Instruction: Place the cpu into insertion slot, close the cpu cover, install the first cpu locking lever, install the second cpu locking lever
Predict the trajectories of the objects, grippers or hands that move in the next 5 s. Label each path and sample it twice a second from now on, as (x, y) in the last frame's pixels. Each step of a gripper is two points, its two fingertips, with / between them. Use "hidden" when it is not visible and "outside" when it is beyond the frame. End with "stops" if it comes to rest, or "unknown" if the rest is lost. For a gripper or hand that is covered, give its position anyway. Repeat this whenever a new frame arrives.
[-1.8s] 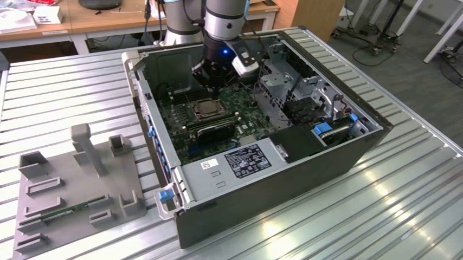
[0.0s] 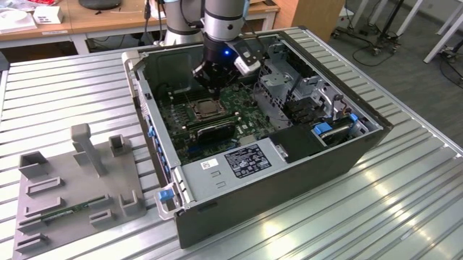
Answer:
metal cpu locking lever: (218, 105) (218, 105) (217, 106) (215, 106) (212, 108) (211, 109) (210, 110) stops
gripper: (216, 99)/(216, 99) (216, 100)/(216, 100) (216, 100)/(216, 100) (211, 101)/(211, 101) (205, 103)/(205, 103) (203, 106)/(203, 106) (202, 106)/(201, 106) stops

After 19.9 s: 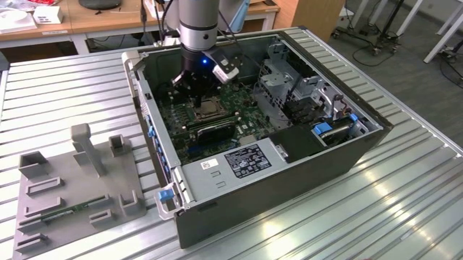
gripper: (198, 107)/(198, 107) (198, 104)/(198, 104) (199, 104)/(199, 104) (200, 104)/(199, 104) (201, 104)/(200, 104) (205, 103)/(204, 103) stops

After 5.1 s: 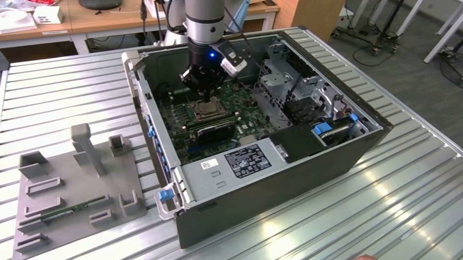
gripper: (207, 101)/(207, 101) (205, 102)/(204, 102) (202, 103)/(202, 103) (200, 103)/(200, 103) (200, 103)/(200, 103) (200, 103)/(200, 103) (199, 104)/(199, 104) stops

